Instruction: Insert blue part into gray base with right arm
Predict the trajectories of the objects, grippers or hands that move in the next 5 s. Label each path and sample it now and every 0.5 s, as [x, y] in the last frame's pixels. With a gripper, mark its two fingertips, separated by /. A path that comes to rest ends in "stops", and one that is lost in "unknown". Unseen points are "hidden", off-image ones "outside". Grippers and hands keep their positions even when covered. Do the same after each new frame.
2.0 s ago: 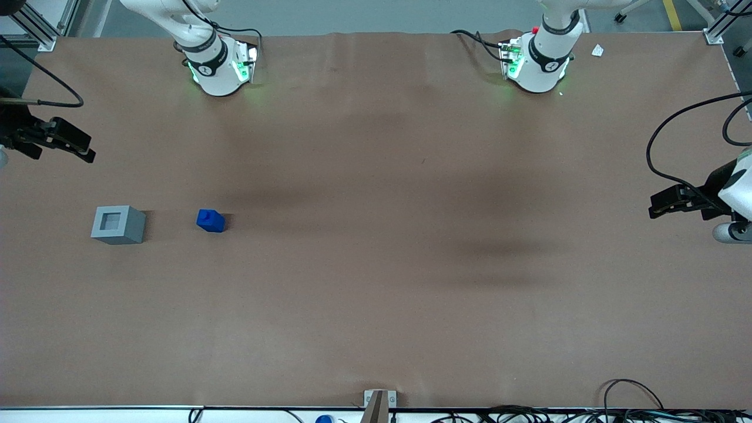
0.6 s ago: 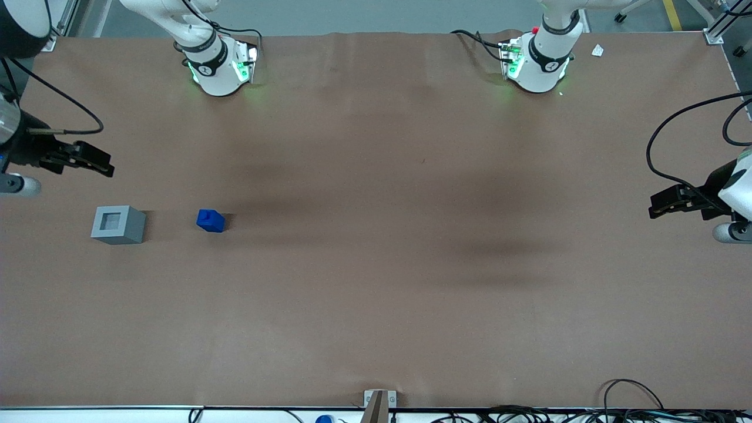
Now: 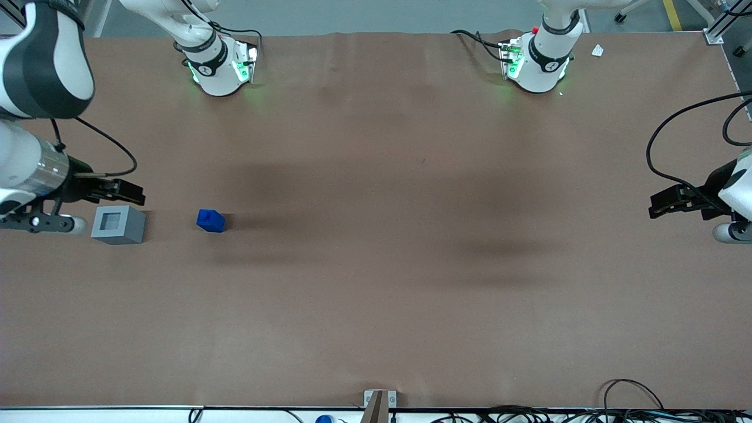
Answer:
blue part: [210, 221] [210, 221] [210, 221] [210, 221] [210, 221] [210, 221] [210, 221] [197, 221] [155, 216] [127, 214] [116, 215]
gripper: [101, 199]/[142, 201] [134, 214]/[169, 216] [173, 214]/[204, 216] [188, 215]/[218, 217] [191, 216]/[220, 218] [195, 216]/[221, 217] [201, 216]/[216, 217] [194, 216]/[209, 218] [144, 212]/[161, 213] [107, 207]/[124, 207] [91, 208]/[108, 207]

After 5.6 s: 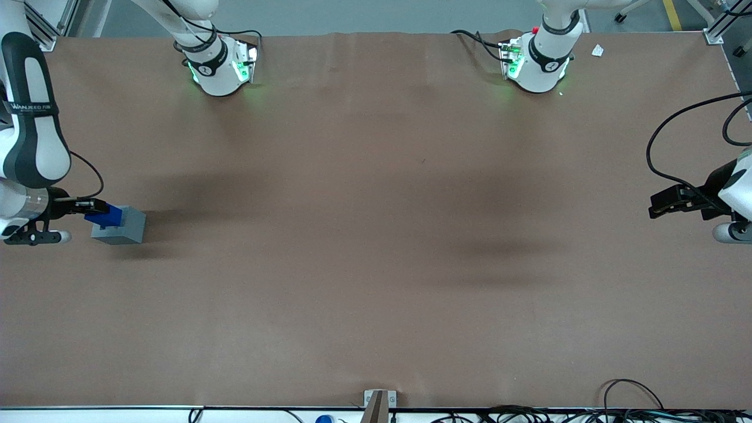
gripper: [91, 211]/[108, 210] [89, 212]/[106, 211] [89, 212]/[106, 212] [86, 214]/[103, 214] [85, 216]/[102, 216] [88, 217]/[105, 216] [87, 217]/[107, 217] [79, 219]/[109, 218] [64, 219]/[97, 217] [29, 187]/[66, 185] [25, 137]/[67, 141]

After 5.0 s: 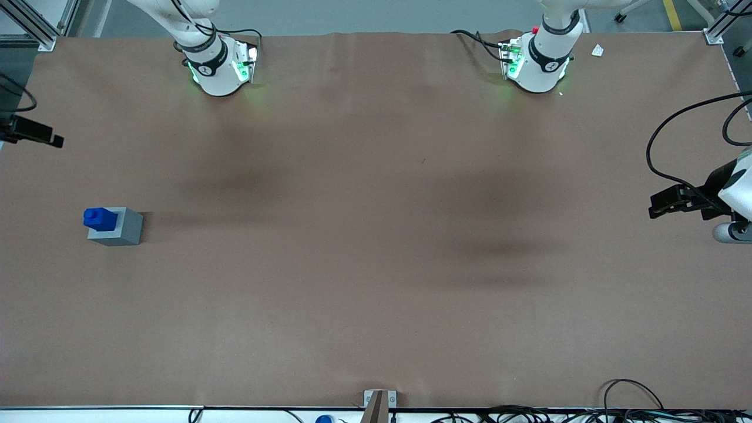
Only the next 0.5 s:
gripper: [23, 139]/[64, 143] [54, 133]/[100, 136]

